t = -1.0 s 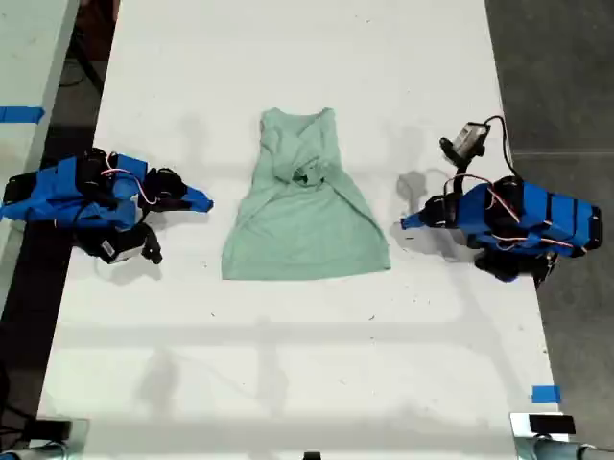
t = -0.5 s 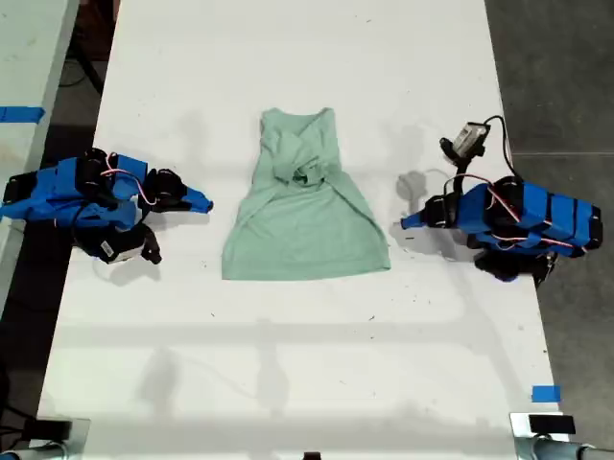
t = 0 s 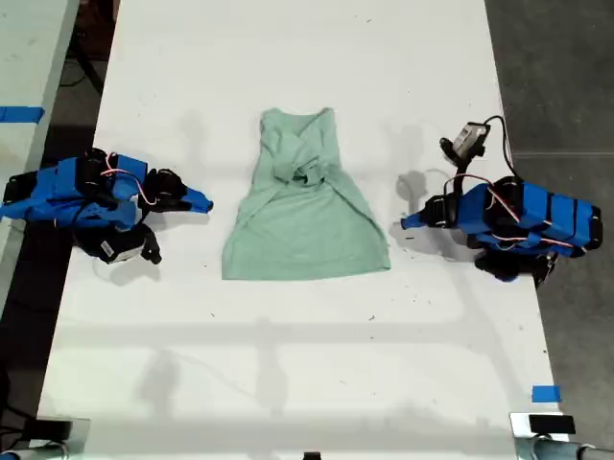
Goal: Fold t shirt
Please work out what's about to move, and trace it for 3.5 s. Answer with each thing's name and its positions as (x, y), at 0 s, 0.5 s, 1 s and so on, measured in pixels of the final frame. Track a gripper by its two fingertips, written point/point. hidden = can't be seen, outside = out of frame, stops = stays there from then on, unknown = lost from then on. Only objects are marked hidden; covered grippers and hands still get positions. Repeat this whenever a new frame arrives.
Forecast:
mint green t-shirt: (303, 208) (303, 208) (303, 208) (302, 207) (301, 207) (290, 207) stops
robot's right gripper: (409, 226)/(407, 226) (422, 237)/(417, 236) (388, 253)/(366, 253) (381, 253)/(368, 252) (361, 242)/(360, 242) (316, 263)/(307, 268) (359, 231)/(335, 236) (409, 240)/(396, 239)

